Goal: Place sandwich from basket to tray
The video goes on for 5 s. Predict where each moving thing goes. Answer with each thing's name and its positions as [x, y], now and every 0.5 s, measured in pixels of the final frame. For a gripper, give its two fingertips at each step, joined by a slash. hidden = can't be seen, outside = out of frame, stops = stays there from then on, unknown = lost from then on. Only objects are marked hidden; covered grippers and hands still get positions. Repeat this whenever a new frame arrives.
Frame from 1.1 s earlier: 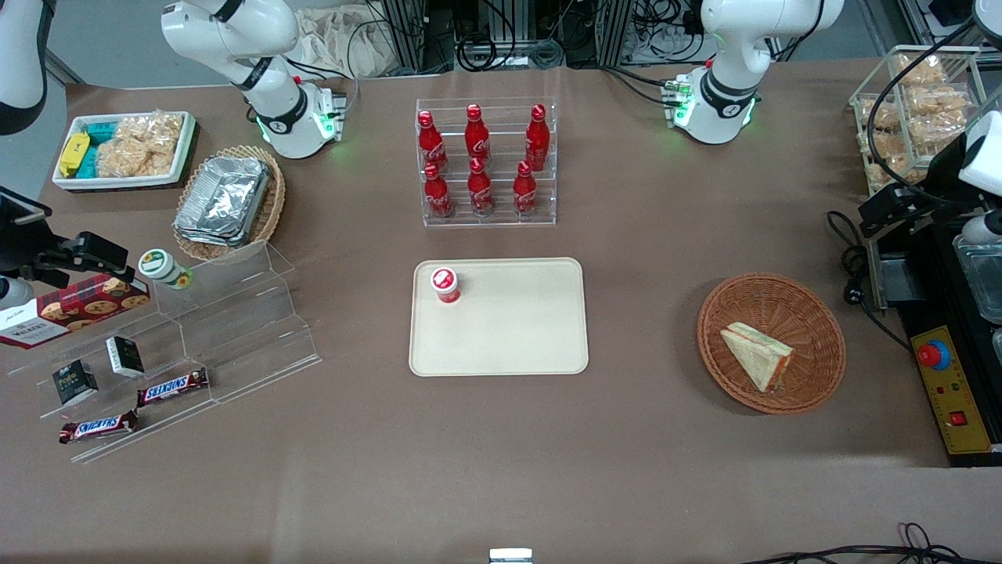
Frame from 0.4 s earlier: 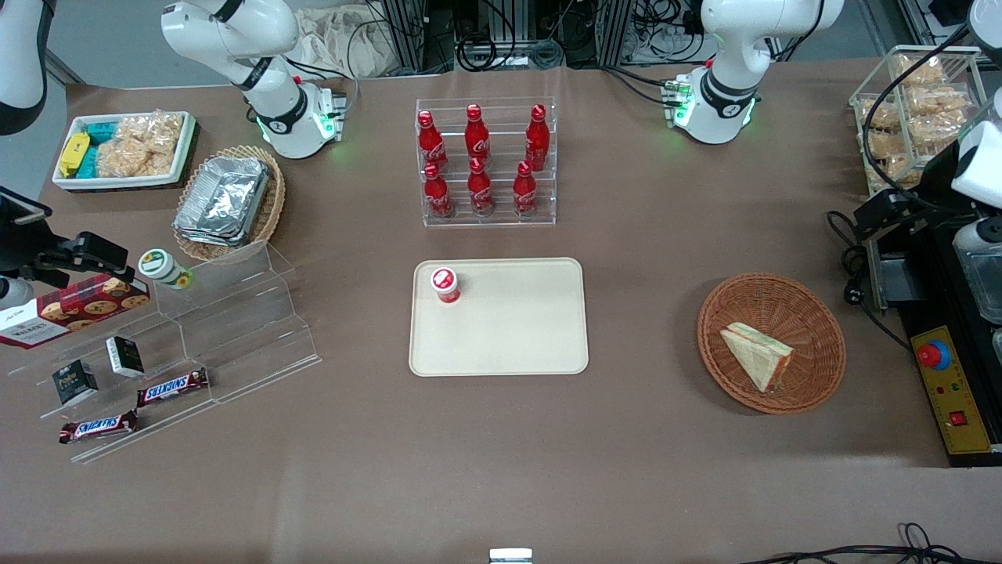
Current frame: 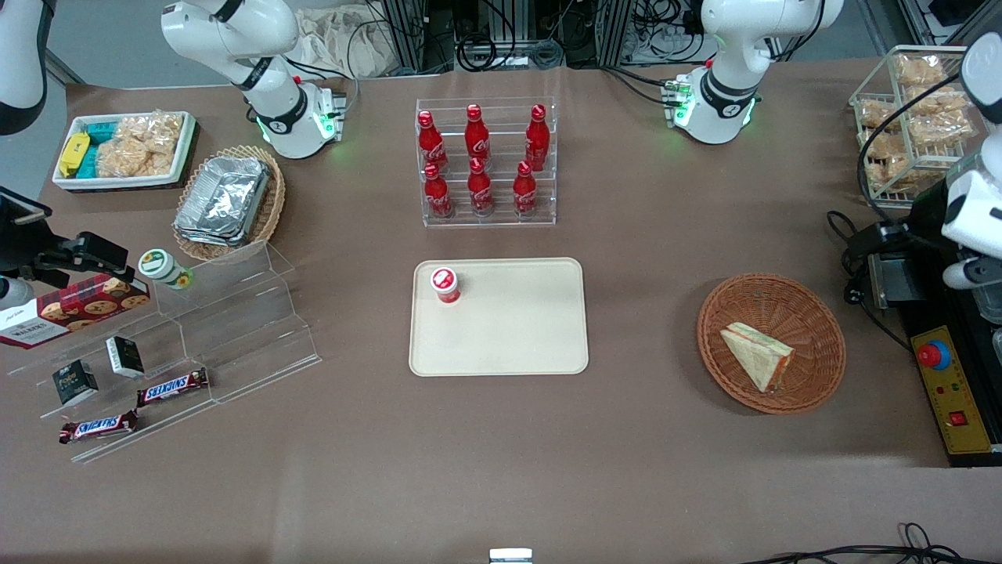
triangular sandwich: [758, 354] [758, 354] [758, 354] [756, 354] [762, 356] [791, 319] [766, 249] [670, 221] [584, 271] hidden hidden
gripper: [853, 267]/[910, 254] [808, 330]/[851, 310] [776, 375]/[808, 351] [762, 384]/[790, 361] [770, 379]/[780, 370] [814, 350]/[820, 346] [808, 250]/[817, 247] [664, 211]/[673, 208] [582, 271]/[590, 268] [558, 307]/[564, 304] [548, 325]/[555, 323]

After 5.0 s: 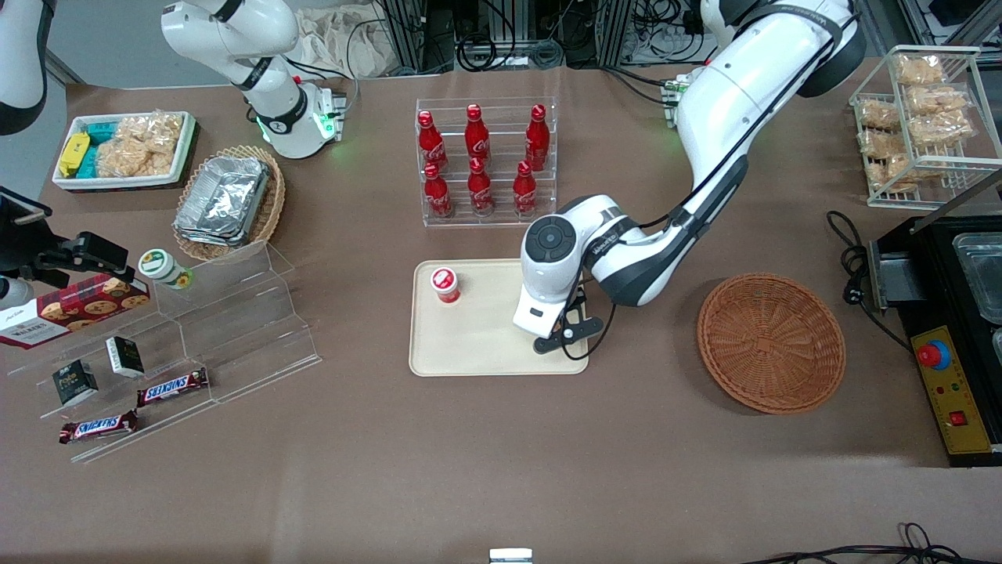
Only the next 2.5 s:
gripper: [548, 326]/[555, 323] [540, 342]/[567, 329] [650, 364]/[685, 326] [723, 354]/[762, 318] [783, 338]/[833, 312] [866, 297]/[926, 282]

